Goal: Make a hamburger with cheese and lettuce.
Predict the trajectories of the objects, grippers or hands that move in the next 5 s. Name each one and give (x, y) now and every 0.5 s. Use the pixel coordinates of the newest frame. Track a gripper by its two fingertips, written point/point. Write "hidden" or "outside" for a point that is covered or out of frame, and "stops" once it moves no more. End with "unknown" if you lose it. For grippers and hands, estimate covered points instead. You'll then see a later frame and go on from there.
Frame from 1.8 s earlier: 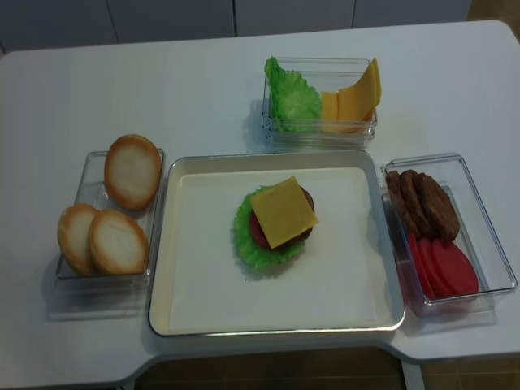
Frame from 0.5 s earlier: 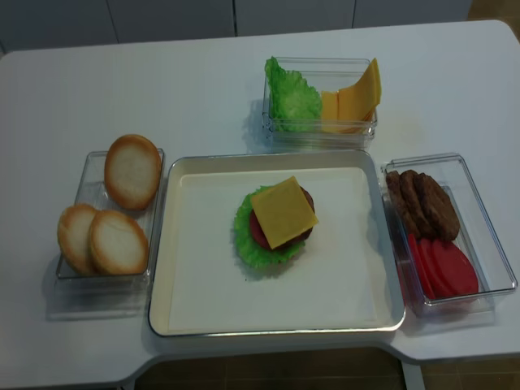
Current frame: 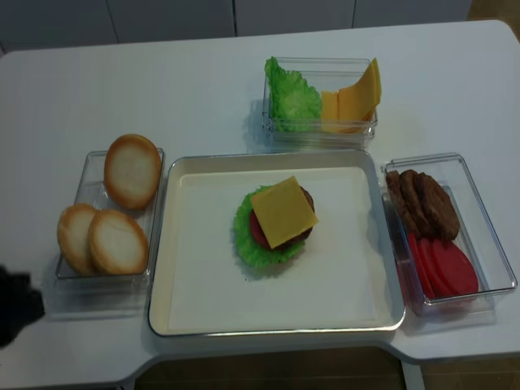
sesame top bun: (82, 239) (82, 239) (82, 239) (82, 239) (82, 239) (82, 239) (82, 239) (83, 239) (84, 239) (82, 236) (65, 223)
black robot gripper: (41, 313)/(28, 320) (68, 257)/(39, 274) (87, 241)/(57, 260) (76, 234)/(46, 254) (70, 230)/(40, 247) (75, 232)/(46, 244) (80, 235)/(52, 246) (81, 237)/(59, 245) (79, 238)/(63, 244) (75, 234)/(60, 240) (54, 219)/(40, 225)

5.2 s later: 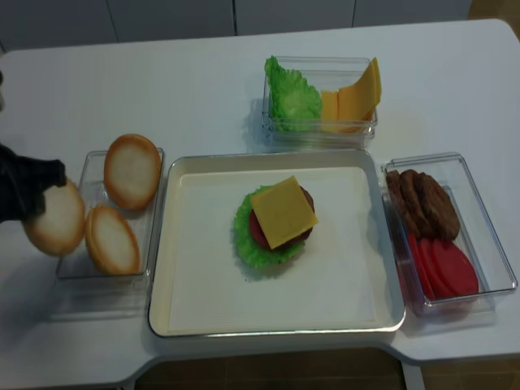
sesame top bun: (54, 216) (46, 200) (93, 168) hidden hidden hidden (289, 180) (286, 176) (281, 173) (283, 172) (298, 163)
black robot gripper: (41, 211)/(28, 218) (30, 200)/(16, 208) (75, 175)/(63, 184) (160, 175)/(151, 174) (246, 175)/(239, 165) (285, 181)/(278, 167) (292, 192)/(285, 176) (290, 189)/(283, 174) (286, 186)/(279, 170) (287, 185)/(280, 170) (305, 176)/(300, 160)

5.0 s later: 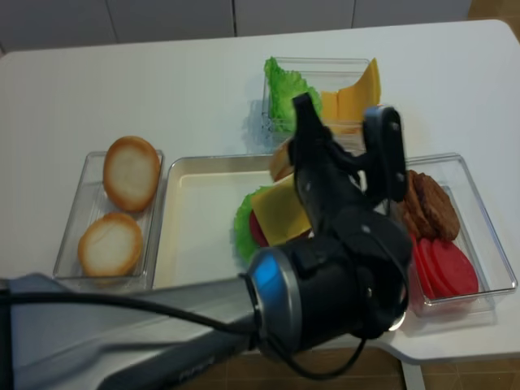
sesame top bun: (300, 163) (311, 167) (314, 163) (307, 148) (304, 155) (300, 160) (292, 166) (281, 173) (284, 179) (284, 183) (283, 187)
black robot gripper: (306, 175)/(301, 159) (316, 181)/(313, 164) (319, 178)/(316, 161) (311, 164)/(309, 147) (308, 171)/(305, 154) (305, 176)/(303, 159) (299, 181)/(297, 163) (288, 187)/(285, 170) (291, 193)/(289, 176) (291, 197)/(289, 180) (290, 201)/(288, 184)

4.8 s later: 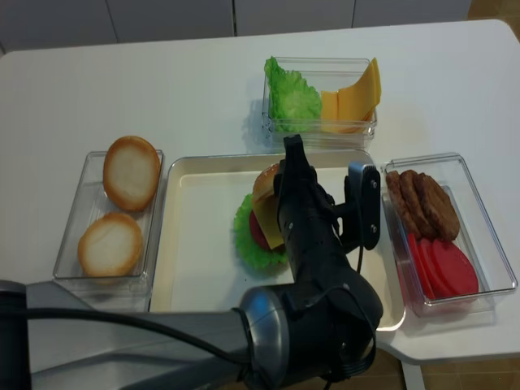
sesame top bun: (283, 186) (284, 189) (283, 191) (284, 194) (285, 198) (283, 202) (282, 205) (282, 208) (282, 210) stops
black robot gripper: (290, 200)/(288, 183) (291, 203)/(288, 186) (290, 205)/(288, 188) (291, 208)/(289, 191) (292, 214)/(290, 197) (290, 218)/(287, 201) (288, 220)/(286, 203) (287, 223)/(284, 206) stops

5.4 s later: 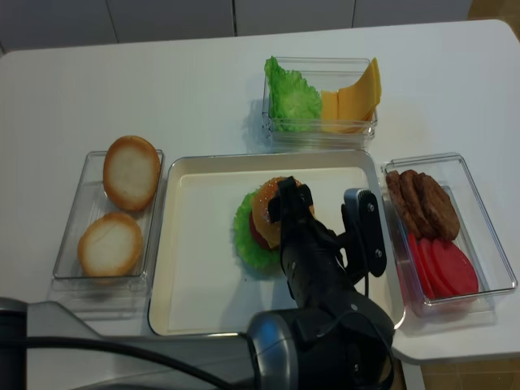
black robot gripper: (286, 223)/(284, 205) (287, 224)/(285, 204) (290, 227)/(287, 206) (294, 230)/(291, 208) (290, 217)/(287, 196) (262, 171)/(258, 155) (236, 177)/(238, 168) (176, 154)/(185, 142) (101, 188)/(111, 175) (15, 274)/(24, 262) outside

